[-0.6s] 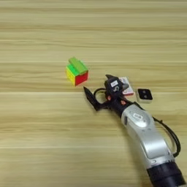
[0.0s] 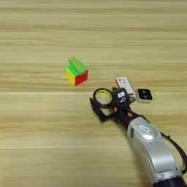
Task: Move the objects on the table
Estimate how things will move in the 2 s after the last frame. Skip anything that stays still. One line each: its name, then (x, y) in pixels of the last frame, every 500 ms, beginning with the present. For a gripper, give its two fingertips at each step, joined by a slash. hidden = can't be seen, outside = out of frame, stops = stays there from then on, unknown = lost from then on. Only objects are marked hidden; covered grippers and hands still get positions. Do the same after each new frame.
small red and white box: (125, 87) (123, 87) (121, 87) stops
black robot gripper: (90, 98)/(112, 88) (91, 98)/(113, 89) (88, 100)/(111, 91) (89, 99)/(111, 91) (92, 97)/(112, 90)

